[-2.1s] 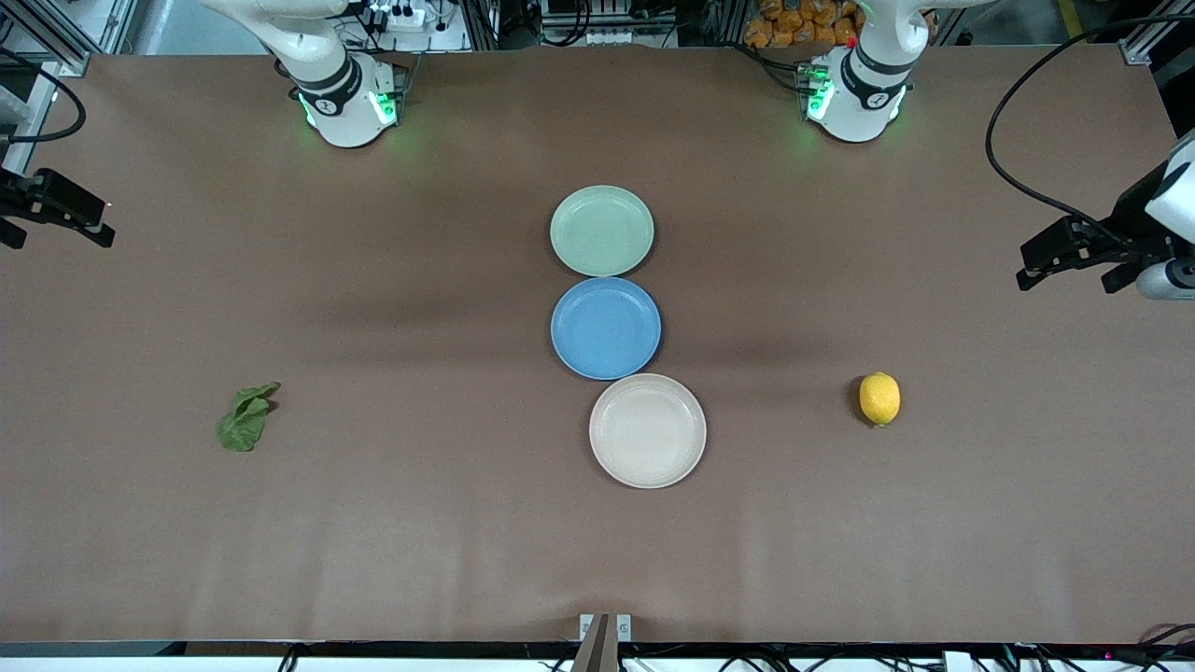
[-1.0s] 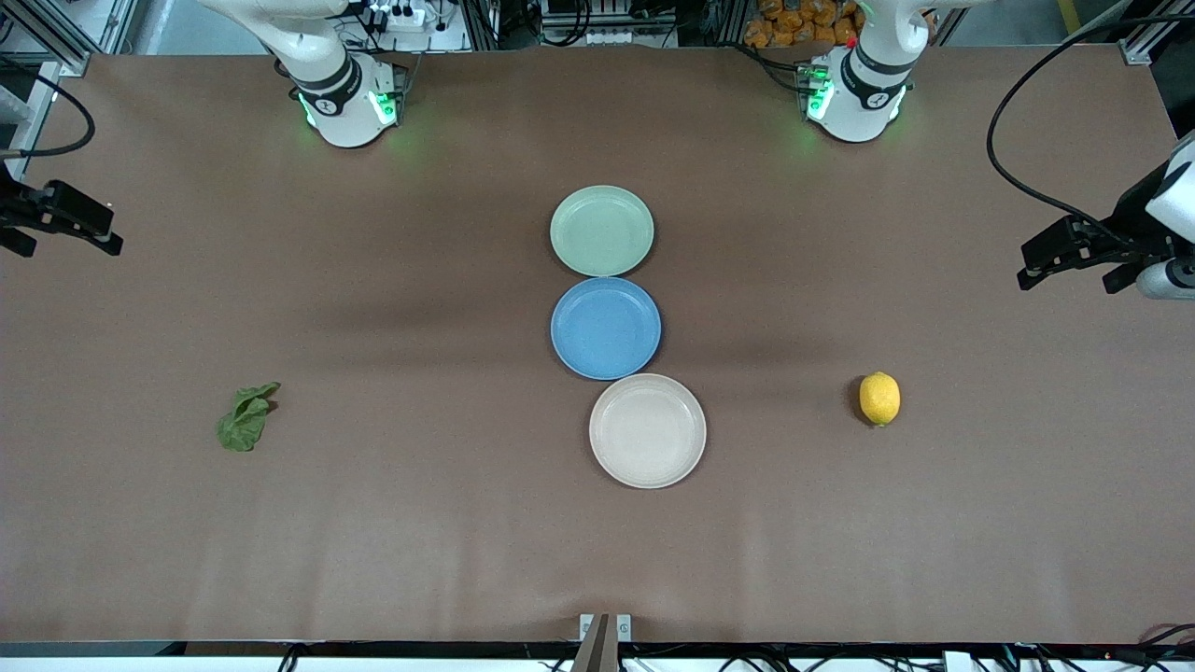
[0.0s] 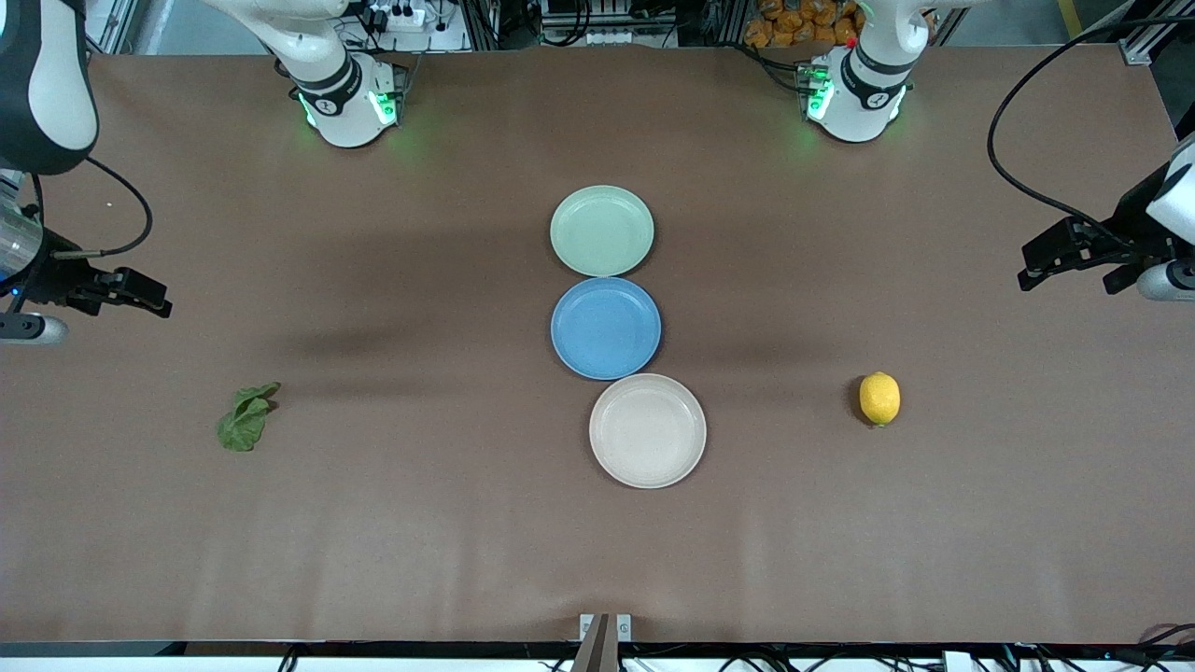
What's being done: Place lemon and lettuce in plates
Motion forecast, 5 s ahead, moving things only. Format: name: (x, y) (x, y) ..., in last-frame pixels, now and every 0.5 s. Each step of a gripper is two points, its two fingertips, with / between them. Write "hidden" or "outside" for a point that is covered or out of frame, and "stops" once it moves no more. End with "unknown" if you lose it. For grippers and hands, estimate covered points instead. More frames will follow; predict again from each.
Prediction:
green lettuce leaf: (246, 418) (246, 418) (246, 418) (246, 418) (246, 418) (246, 418) (244, 419) (240, 421) (247, 419) (289, 405) (372, 380)
yellow lemon: (879, 398) (879, 398) (879, 398) (879, 398) (879, 398) (879, 398) (879, 398) (879, 399) (877, 399) (869, 399) (853, 397)
robot's left gripper: (1024, 285)/(1102, 287) (1009, 302)/(1083, 304) (983, 343)/(1052, 345) (929, 384)/(987, 385) (890, 395)/(943, 396) (871, 403)/(920, 404) (848, 406)/(895, 408) (847, 408)/(894, 410) (850, 408)/(883, 410) stops
robot's right gripper: (101, 309)/(166, 311) (123, 344)/(182, 347) (147, 380)/(203, 384) (174, 404)/(227, 407) (199, 410)/(248, 413) (204, 410)/(252, 414) (209, 411)/(256, 415) (229, 416)/(245, 417) (239, 415)/(241, 415) (272, 404)/(274, 404) (361, 382)/(363, 383)

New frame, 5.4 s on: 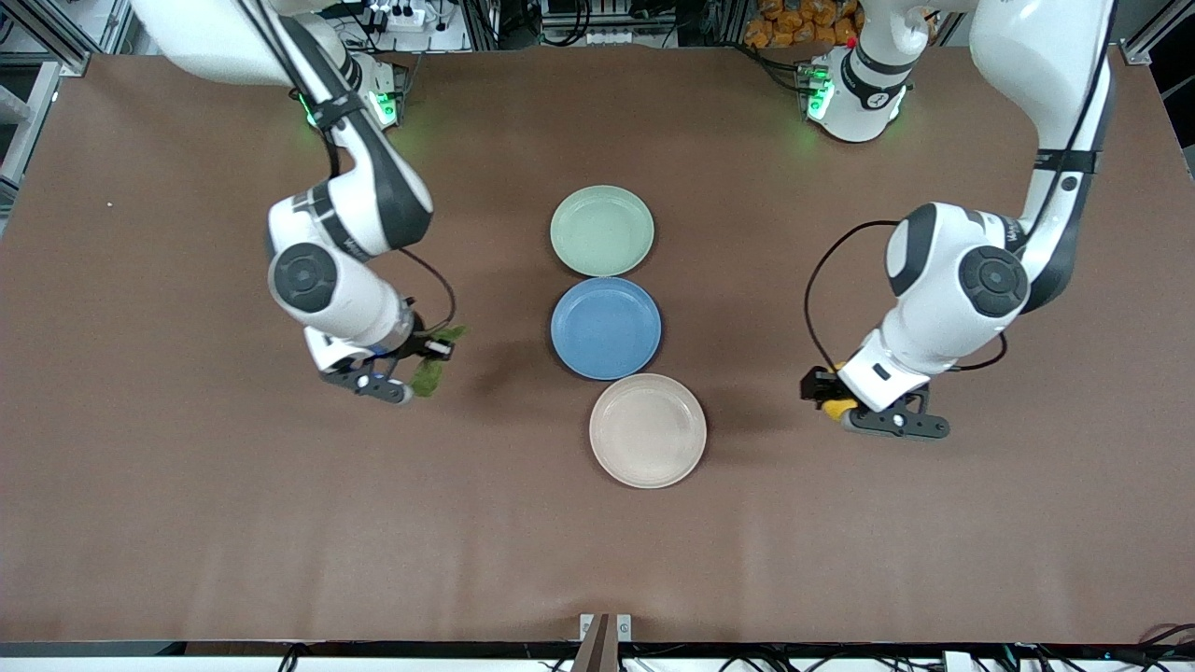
green lettuce leaf: (433, 362) (512, 302) (566, 263) (588, 251) (603, 243) stops
yellow lemon: (840, 396) (755, 405) (699, 416) (678, 427) (663, 434) stops
robot's left gripper: (813, 406)/(847, 411) (718, 411)/(751, 412) (659, 430)/(689, 427) (638, 437)/(665, 433) (637, 444)/(682, 439) (649, 449)/(696, 443) (710, 445)/(763, 438) (782, 427)/(836, 428) (836, 416)/(890, 421) (877, 405)/(932, 413) (898, 395)/(957, 403)
robot's right gripper: (432, 352)/(434, 353) (511, 304)/(513, 305) (562, 250)/(564, 251) (585, 233)/(587, 234) (601, 237)/(602, 238) (601, 223)/(625, 240) (555, 241)/(598, 267) (460, 290)/(510, 312) (342, 345)/(394, 361) (256, 366)/(308, 378) (268, 340)/(321, 349)

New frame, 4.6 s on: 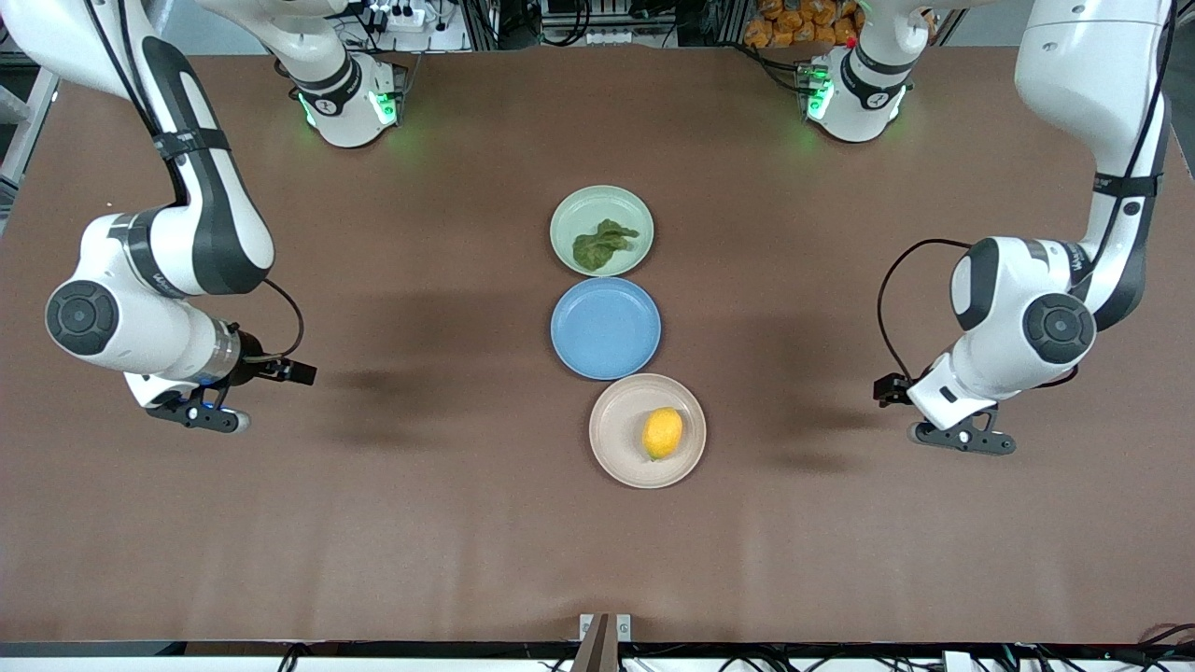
robot's left gripper: (884, 403)/(940, 411) (901, 391)/(961, 398) (904, 375)/(965, 383) (938, 336)/(1006, 344) (962, 305)/(1036, 314) (989, 291)/(1067, 299) (989, 283)/(1066, 291) (990, 276)/(1067, 284) (986, 266)/(1063, 274) stops
robot's right gripper: (258, 366)/(310, 377) (270, 330)/(324, 338) (264, 310)/(320, 316) (211, 297)/(276, 297) (158, 269)/(231, 265) (136, 250)/(213, 246) (90, 246)/(171, 241) stops

